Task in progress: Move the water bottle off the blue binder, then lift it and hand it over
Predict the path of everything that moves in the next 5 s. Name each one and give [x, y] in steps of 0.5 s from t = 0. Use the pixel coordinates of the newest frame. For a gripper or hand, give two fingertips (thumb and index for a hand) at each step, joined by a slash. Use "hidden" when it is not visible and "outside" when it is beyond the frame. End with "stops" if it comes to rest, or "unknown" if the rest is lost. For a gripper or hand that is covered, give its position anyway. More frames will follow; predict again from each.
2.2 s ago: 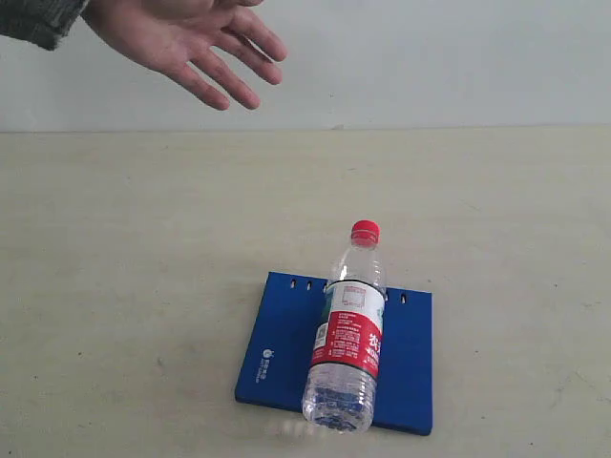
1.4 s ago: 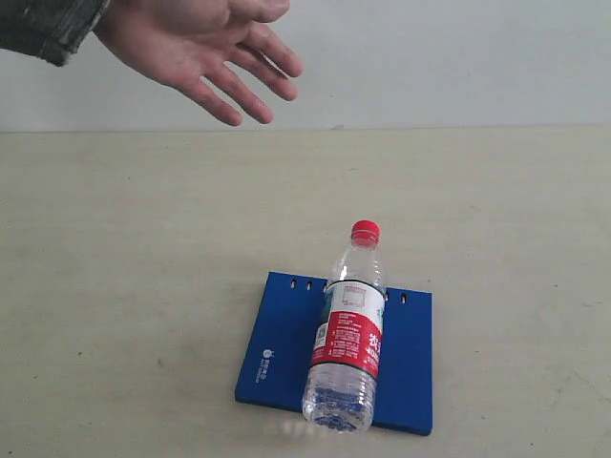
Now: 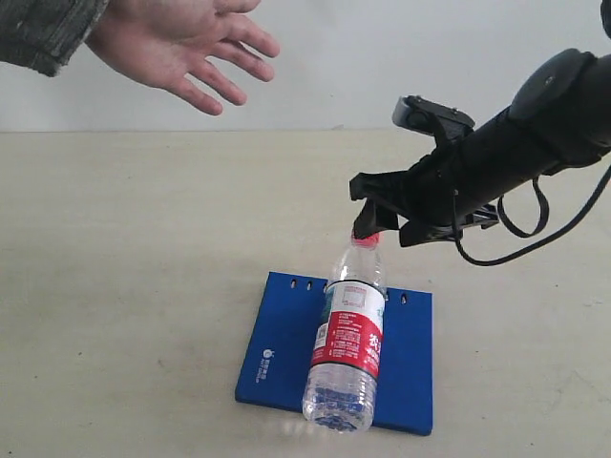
clear water bottle with red cap: [349, 329] [349, 329] [347, 332] [360, 324] [460, 249] [538, 227] [537, 148] [540, 174] [536, 174] stops
right gripper: [357, 233]/[402, 239] [347, 220]/[386, 241] [336, 231]/[375, 248] [343, 216]/[375, 227] [435, 143]/[460, 149] [498, 130]/[525, 131] [541, 73]/[558, 87] [538, 96]/[555, 108] [533, 98]/[562, 110] [529, 99]/[573, 114] outside
human hand: [257, 2]/[275, 51] [243, 1]/[266, 52] [240, 1]/[260, 53] [235, 3]/[253, 57] [228, 3]/[246, 56] [229, 3]/[247, 55] [229, 4]/[246, 57] [227, 3]/[245, 57] [230, 4]/[249, 62] [238, 9]/[256, 69] [220, 8]/[237, 51]

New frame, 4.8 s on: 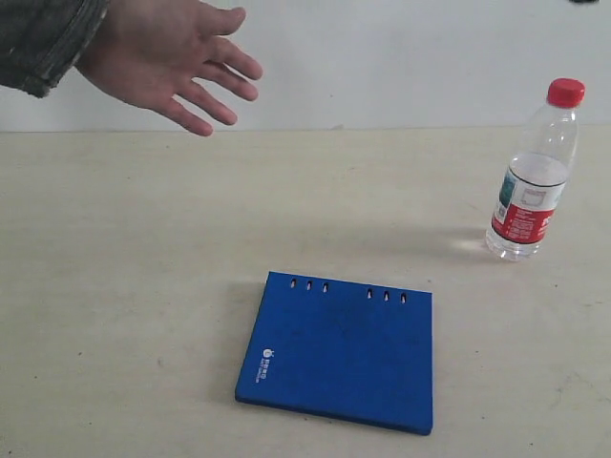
blue ring binder: [340, 351] [340, 351] [340, 351] [340, 351] [340, 351] [340, 351] [340, 351] [340, 351] [340, 351] [340, 351] [310, 358]
left gripper: outside outside outside outside outside outside outside [27, 329]/[18, 315] [66, 341]/[60, 325] [126, 357]/[123, 344] [161, 347]/[160, 336]
right gripper: outside [327, 155]/[342, 168] [357, 287]/[370, 299] [370, 297]/[382, 307] [378, 304]/[390, 313] [378, 307]/[390, 317] [379, 311]/[390, 321] [380, 315]/[391, 325] [394, 326]/[406, 336] [390, 336]/[398, 345] [366, 347]/[374, 357]
human hand: [242, 13]/[259, 73] [187, 0]/[203, 16] [180, 0]/[195, 9] [181, 0]/[198, 18] [185, 0]/[204, 32] [190, 1]/[213, 48] [186, 1]/[210, 46] [183, 0]/[207, 45] [183, 0]/[210, 47] [188, 1]/[219, 57] [196, 2]/[227, 63]

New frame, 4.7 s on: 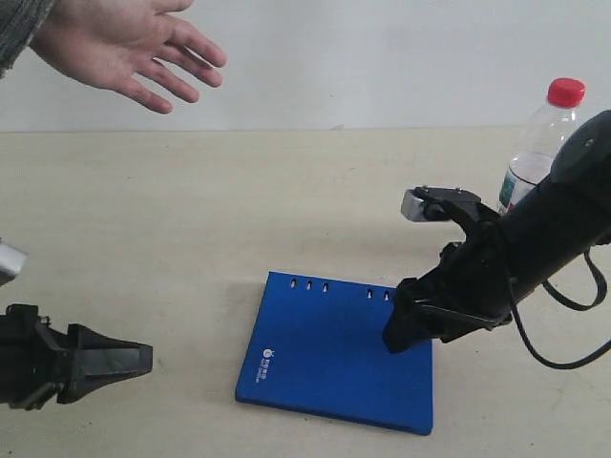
blue ring binder: [340, 351] [289, 363] [258, 362] [271, 348] [293, 325] [309, 335] [327, 335] [336, 324] [339, 321] [333, 320] [323, 319]
left gripper: [150, 364]/[149, 351] [168, 336]/[167, 325] [172, 324]/[171, 313] [176, 318]/[175, 307] [182, 309]/[181, 298] [183, 306]/[172, 291] [182, 291]/[165, 272] [204, 279]/[189, 253] [238, 285]/[226, 247] [267, 316]/[246, 268] [289, 332]/[253, 287]
right gripper: [388, 341]/[395, 349] [351, 352]/[359, 362] [323, 341]/[334, 352] [302, 303]/[325, 321] [324, 310]/[342, 324] [377, 379]/[388, 387] [417, 384]/[430, 390] [431, 355]/[445, 360] [433, 343]/[447, 349] [428, 340]/[442, 346] [417, 337]/[431, 344]
human hand: [190, 1]/[222, 60] [200, 2]/[230, 65] [206, 5]/[232, 71] [204, 5]/[228, 72] [205, 3]/[230, 67] [201, 2]/[227, 66] [195, 1]/[222, 61] [193, 1]/[222, 56] [193, 0]/[222, 56] [199, 2]/[226, 59] [204, 4]/[229, 64]

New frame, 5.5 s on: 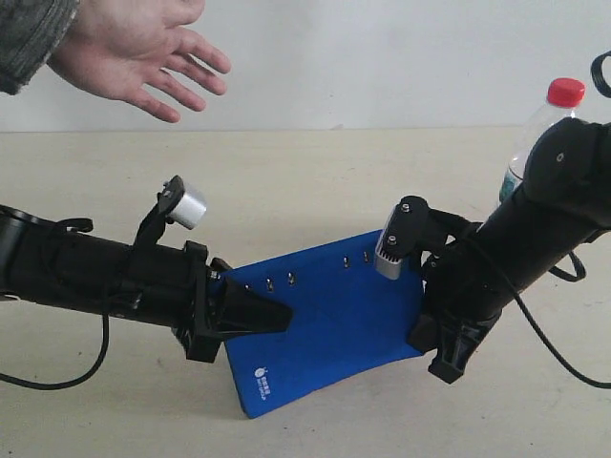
blue ring binder: [323, 319] [300, 305] [296, 304] [284, 239] [184, 174] [181, 137] [209, 107] [230, 78] [221, 48] [197, 24] [187, 19]
left gripper: [290, 318]/[265, 299] [278, 301]/[258, 286] [269, 300]/[250, 285] [259, 250]/[239, 237] [197, 257]/[175, 185] [191, 270]/[183, 185] [204, 281]/[213, 198] [196, 280]/[216, 188] [126, 243]/[130, 111] [126, 253]/[116, 141] outside
right gripper: [412, 340]/[426, 347] [408, 359]/[445, 377] [457, 308]/[502, 341] [574, 269]/[598, 316] [595, 269]/[609, 314] [600, 271]/[609, 315] [604, 272]/[609, 316] [608, 273]/[609, 317] outside outside [591, 194]/[604, 237]
human hand: [201, 5]/[227, 67] [207, 4]/[228, 64] [221, 3]/[239, 61] [235, 3]/[245, 58] [257, 73]/[231, 69] [259, 65]/[224, 52] [255, 34]/[221, 26] [248, 7]/[214, 4] [234, 0]/[200, 0] outside outside

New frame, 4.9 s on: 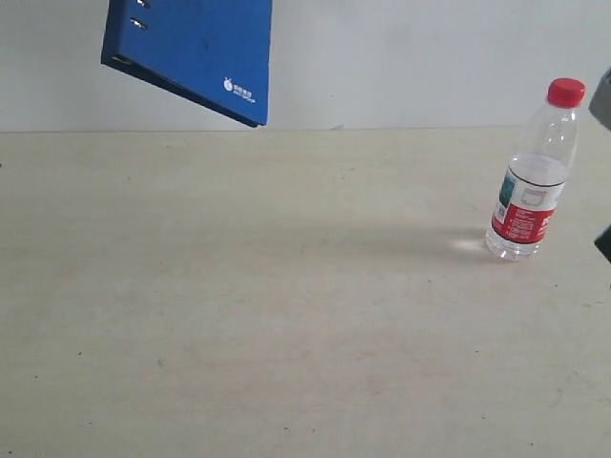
blue ring binder: [191, 19] [193, 15] [204, 10] [217, 7] [239, 16] [216, 15] [195, 4] [186, 7] [178, 10] [170, 12] [181, 16]

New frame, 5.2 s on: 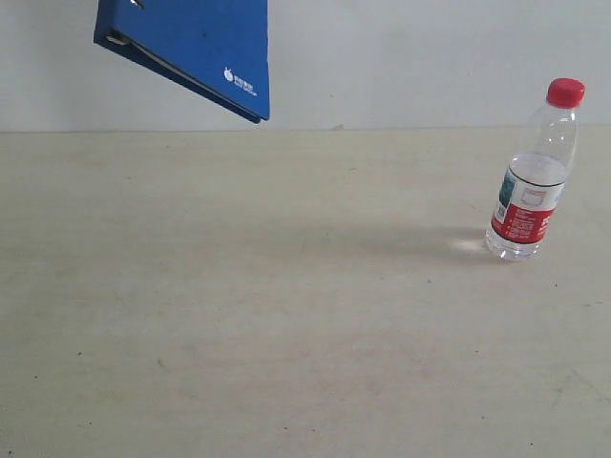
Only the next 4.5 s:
blue ring binder: [185, 17] [194, 10] [193, 7] [200, 16] [210, 32] [210, 35] [211, 41] [213, 47] [214, 53] [212, 56]

